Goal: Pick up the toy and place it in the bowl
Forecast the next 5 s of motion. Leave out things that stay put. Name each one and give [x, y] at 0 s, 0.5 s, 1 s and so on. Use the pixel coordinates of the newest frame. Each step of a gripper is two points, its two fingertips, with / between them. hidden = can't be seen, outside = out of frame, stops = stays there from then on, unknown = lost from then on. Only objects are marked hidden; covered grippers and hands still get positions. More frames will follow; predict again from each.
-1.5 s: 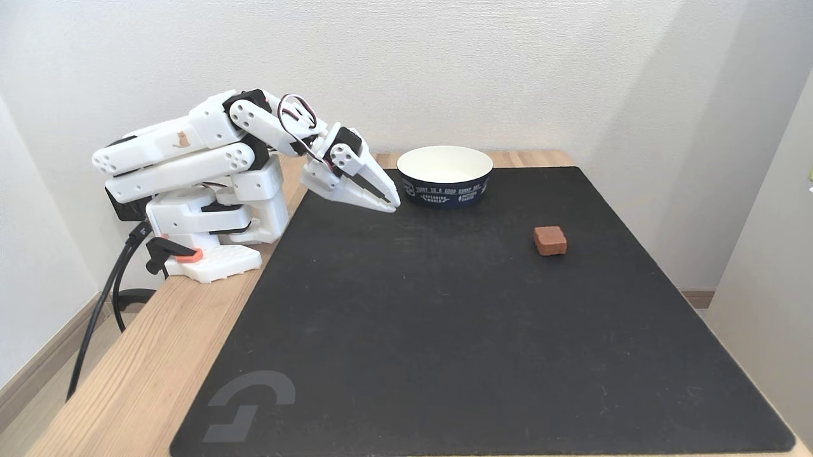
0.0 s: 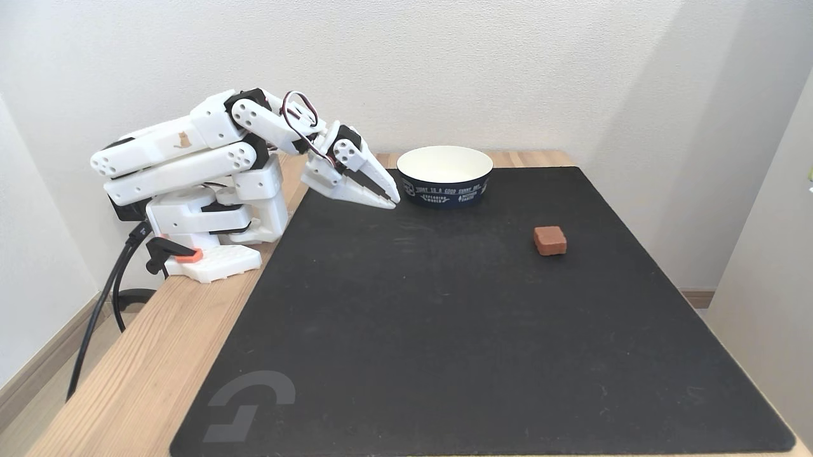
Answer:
brown toy block: [550, 240] [550, 240] [550, 240] [550, 240] [550, 240] [550, 240] [550, 240] [550, 240] [540, 239] [530, 239] [485, 164]
white robot gripper: [394, 207]/[399, 201] [394, 209]/[423, 159] [423, 170]/[481, 116] [471, 199]/[539, 173] [494, 229]/[564, 208] [511, 259]/[582, 239] [514, 250]/[582, 226] [516, 253]/[577, 234] [516, 253]/[562, 240] [516, 253]/[547, 246] [475, 177]/[501, 168]

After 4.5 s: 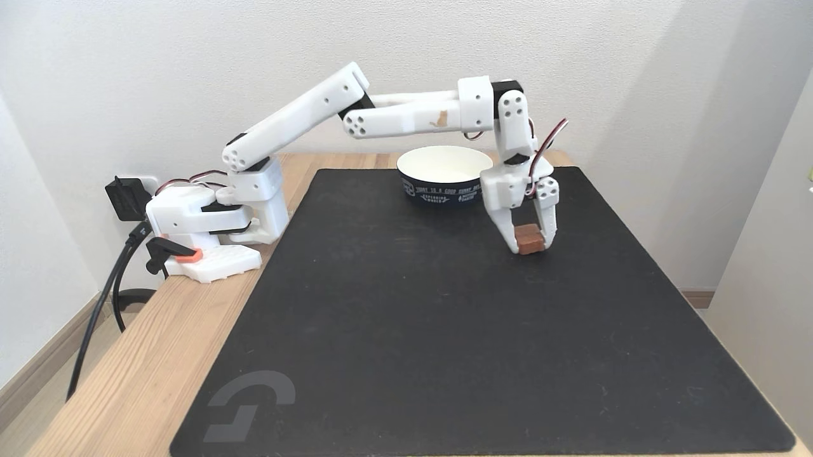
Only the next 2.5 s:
brown toy block: [530, 239] [485, 164] [457, 150] [457, 176] stops
white robot gripper: [516, 253]/[547, 246] [475, 177]/[501, 168] [455, 143]/[482, 123] [446, 156]/[472, 134] [409, 194]/[419, 185] [391, 215]/[399, 207]

